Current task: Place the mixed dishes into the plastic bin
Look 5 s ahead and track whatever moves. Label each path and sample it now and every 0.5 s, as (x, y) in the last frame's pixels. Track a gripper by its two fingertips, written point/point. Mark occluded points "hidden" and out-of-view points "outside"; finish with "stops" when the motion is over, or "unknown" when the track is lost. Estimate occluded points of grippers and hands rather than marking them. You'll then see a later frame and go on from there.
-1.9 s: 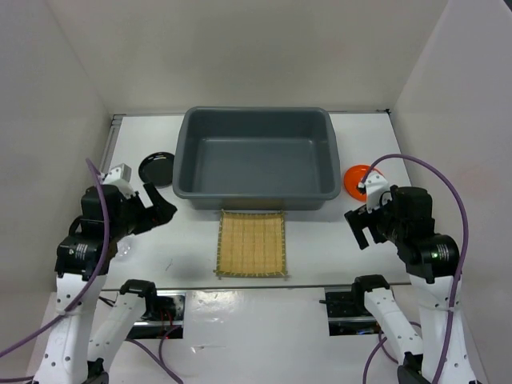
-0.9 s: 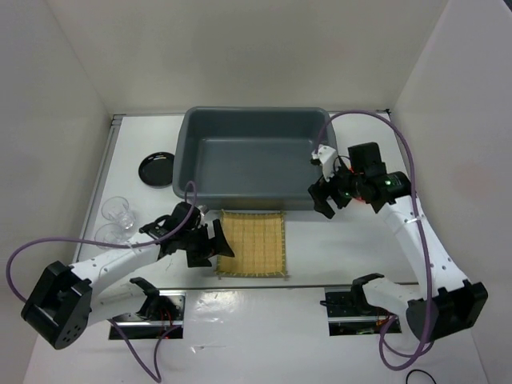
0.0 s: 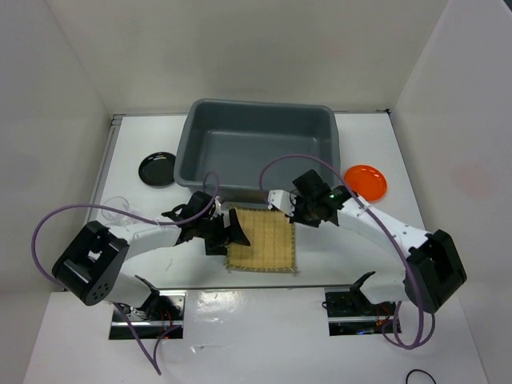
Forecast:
gray plastic bin: (258, 153) (262, 136) stops
square bamboo tray: (261, 239) (262, 239) (267, 237) (269, 234) (277, 233) (283, 227) (290, 157) (292, 125) (286, 136) stops
robot's left gripper: (229, 253)/(249, 244) (230, 252)/(249, 244) (235, 250)/(253, 242) (239, 250)/(257, 241) (247, 250)/(256, 246) (261, 243)/(262, 243) (266, 148)/(267, 148) (278, 136)/(278, 136) (273, 148)/(274, 147) (260, 161)/(275, 147) (218, 136)/(245, 131)
robot's right gripper: (304, 219)/(304, 219) (312, 179)/(312, 179) (295, 221)/(295, 221) (297, 236)/(297, 236) (291, 234)/(291, 234) (307, 206)/(307, 206) (369, 199)/(390, 193) (368, 201)/(391, 196) (367, 200)/(389, 195) (366, 195)/(393, 190) (359, 158)/(390, 152)

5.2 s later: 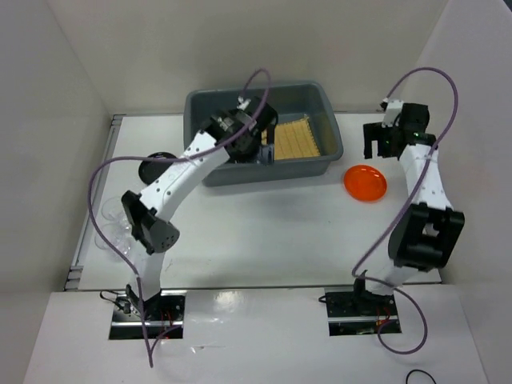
orange plate: (365, 182) (365, 182) (365, 182) (345, 188) (347, 194) (357, 164) (296, 103) (281, 137) (289, 136) (292, 138) (292, 140)
robot's left gripper: (234, 160)/(263, 160) (180, 222)/(205, 211) (183, 231)/(206, 217) (186, 235)/(207, 220) (185, 239)/(204, 223) (186, 239)/(205, 223) (187, 237)/(206, 222) (186, 241)/(204, 224) (188, 242)/(207, 225) (167, 189)/(192, 172) (133, 167)/(150, 147)
robot's right gripper: (365, 153)/(392, 150) (374, 182)/(398, 183) (382, 183)/(400, 186) (361, 188)/(365, 190) (367, 205)/(367, 205) (383, 159)/(383, 159) (309, 99)/(309, 99) (295, 134)/(295, 134) (299, 133)/(314, 126) (325, 112)/(346, 104) (351, 188)/(372, 186)

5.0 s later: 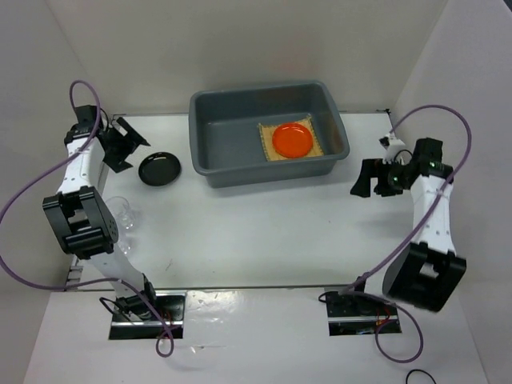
black plate: (159, 169) (159, 169) (160, 168) (169, 164) (167, 135) (190, 73) (278, 88) (303, 132) (287, 130) (290, 135) (292, 138)
robot's left gripper: (132, 165)/(148, 146) (139, 173)/(152, 155) (134, 181)/(148, 165) (152, 171)/(153, 170) (145, 152)/(145, 152) (170, 75)/(170, 75) (264, 107)/(264, 107) (286, 140)/(286, 140) (271, 140)/(272, 138) (272, 137)/(278, 128) (244, 93)/(257, 88)
robot's right gripper: (352, 190)/(374, 189) (367, 190)/(391, 192) (378, 190)/(404, 194) (388, 190)/(416, 197) (390, 190)/(417, 198) (393, 191)/(420, 199) (390, 192)/(415, 200) (383, 196)/(404, 203) stops

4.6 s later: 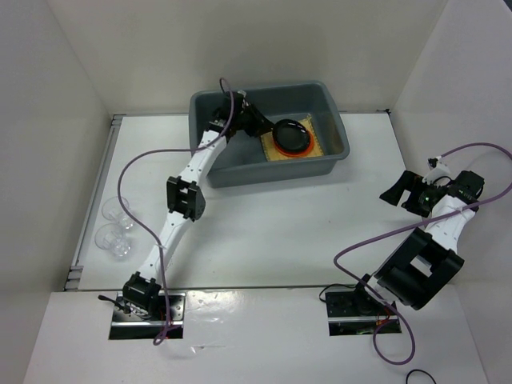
clear plastic cup: (118, 212) (118, 212) (118, 212) (120, 211) (128, 193) (212, 103) (228, 121) (229, 155) stops
robot's left gripper: (271, 129)/(274, 125) (227, 99)/(248, 92) (115, 184)/(130, 162) (119, 219)/(133, 198) (127, 180)/(127, 180) (202, 59)/(202, 59) (233, 148)/(233, 148) (230, 157)/(245, 159) (124, 109)/(150, 92) (105, 221)/(121, 198) (109, 232)/(125, 210)
robot's right gripper: (382, 196)/(402, 204) (380, 197)/(399, 205) (375, 200)/(391, 210) (364, 199)/(379, 207) (364, 199)/(379, 207) (364, 199)/(379, 207) (364, 199)/(379, 208) stops

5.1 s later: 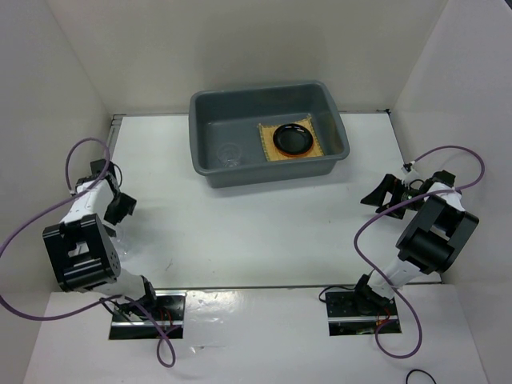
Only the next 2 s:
clear plastic cup: (113, 240) (116, 175) (160, 98) (204, 128) (212, 149)
robot's left gripper: (113, 236)/(128, 215) (122, 181)/(123, 179) (156, 86)/(157, 84) (220, 132)/(222, 132) (215, 146)/(229, 144)

